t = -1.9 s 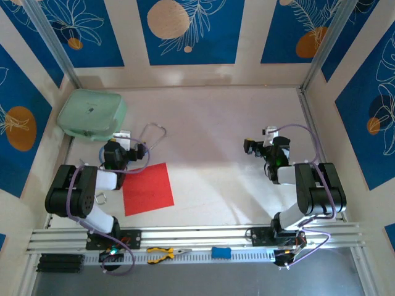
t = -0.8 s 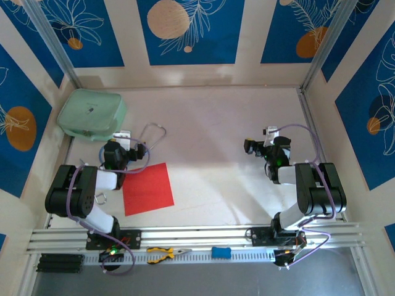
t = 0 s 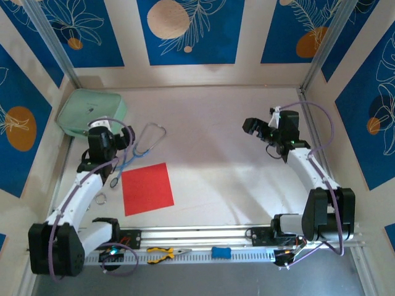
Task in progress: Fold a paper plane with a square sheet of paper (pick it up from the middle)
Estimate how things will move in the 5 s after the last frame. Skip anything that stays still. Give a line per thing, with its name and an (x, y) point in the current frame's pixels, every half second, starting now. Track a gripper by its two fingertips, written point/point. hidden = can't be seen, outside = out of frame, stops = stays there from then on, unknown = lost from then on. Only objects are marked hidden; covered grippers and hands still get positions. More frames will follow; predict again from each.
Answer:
red square paper sheet: (147, 189) (147, 189) (147, 189) (160, 185) (175, 183) (182, 183) (182, 180) (183, 177) stops
robot's left gripper: (106, 137)/(127, 129) (129, 169)/(146, 159) (142, 181)/(159, 173) (149, 185)/(167, 178) (177, 179)/(195, 177) (172, 176)/(192, 180) (173, 180)/(192, 184) (175, 177)/(196, 179) (174, 171)/(196, 172) stops
robot's right gripper: (246, 124)/(263, 131) (216, 157)/(231, 164) (210, 163)/(227, 170) (211, 164)/(228, 171) (222, 163)/(239, 173) (229, 163)/(242, 174) (227, 165)/(239, 174) (230, 163)/(244, 174) (227, 162)/(241, 171) (217, 168)/(235, 175) (218, 167)/(236, 175)

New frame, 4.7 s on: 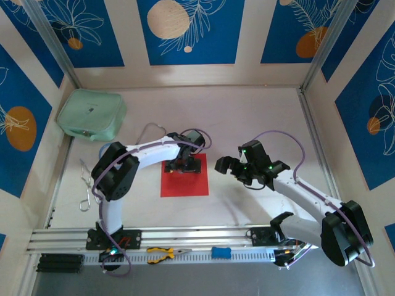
red square paper sheet: (184, 175) (184, 175) (184, 175) (184, 175) (184, 176) (184, 176) (184, 176) (188, 175) (200, 170) (214, 164) (215, 167)
robot's left gripper: (173, 170)/(193, 171) (174, 172)/(194, 172) (174, 173)/(194, 172) (175, 173)/(193, 172) (173, 172)/(195, 172) (174, 174)/(194, 174) (175, 174)/(193, 174) (180, 174)/(191, 174) (195, 168)/(201, 167) (210, 160)/(215, 158) (211, 166)/(215, 163)
robot's right gripper: (218, 168)/(235, 175) (219, 168)/(236, 176) (219, 169)/(236, 178) (219, 169)/(237, 178) (219, 169)/(237, 177) (222, 167)/(239, 176) (227, 166)/(244, 174) (230, 169)/(246, 179) (233, 171)/(249, 181) (232, 164)/(246, 173) (228, 165)/(239, 173)

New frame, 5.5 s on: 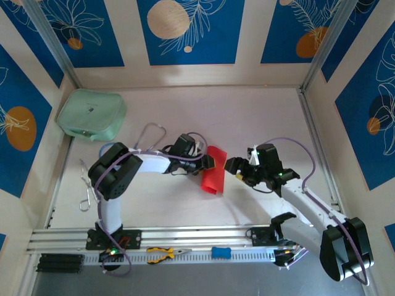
robot's left gripper: (207, 169)/(214, 166) (198, 169)/(207, 167) (196, 169)/(204, 167) (195, 169)/(204, 167) (195, 169)/(204, 168) (195, 169)/(204, 168) (195, 169)/(204, 168) (195, 169)/(204, 168) (195, 169)/(204, 168) (187, 164)/(199, 161) (200, 158)/(202, 157)
robot's right gripper: (225, 167)/(237, 175) (222, 171)/(234, 178) (219, 173)/(225, 177) (221, 171)/(226, 175) (226, 170)/(231, 174) (225, 171)/(230, 175) (224, 172)/(226, 174) (214, 170)/(214, 170) stops

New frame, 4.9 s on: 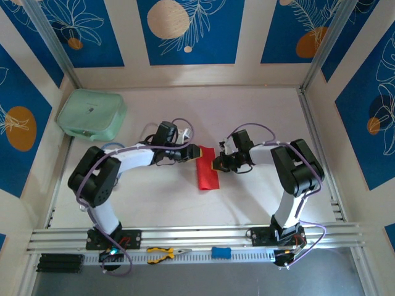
robot's left gripper: (199, 156)/(202, 155) (204, 161)/(204, 161) (203, 166)/(203, 166) (200, 169)/(200, 169) (202, 168)/(203, 168) (199, 176)/(199, 175) (202, 174)/(202, 174) (197, 181)/(198, 181) (198, 178)/(199, 178) (199, 186)/(199, 186) (197, 185)/(197, 185)

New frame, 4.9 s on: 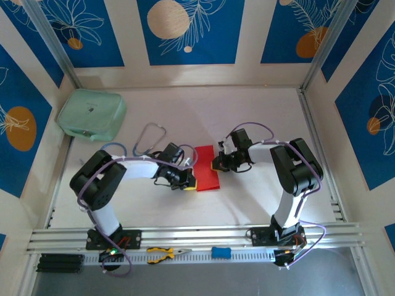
robot's left gripper: (196, 188)/(196, 188) (201, 183)/(201, 183) (198, 190)/(198, 190) (196, 192)/(196, 192) (197, 171)/(197, 171) (200, 160)/(200, 160) (199, 161)/(199, 161) (198, 161)/(198, 161) (197, 157)/(197, 157) (196, 152)/(196, 152) (194, 153)/(195, 153)

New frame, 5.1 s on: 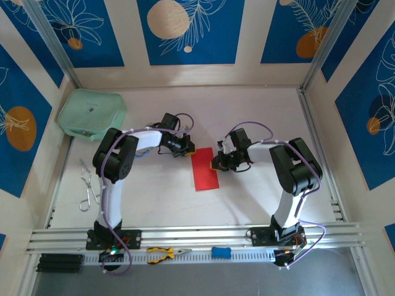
robot's left gripper: (194, 153)/(194, 152) (191, 148)/(192, 148) (189, 147)/(190, 147) (193, 141)/(194, 141) (194, 149)/(195, 149) (189, 147)/(189, 147) (194, 150)/(194, 150) (196, 162)/(196, 162) (197, 160)/(197, 160) (195, 169)/(195, 169) (195, 159)/(195, 159)

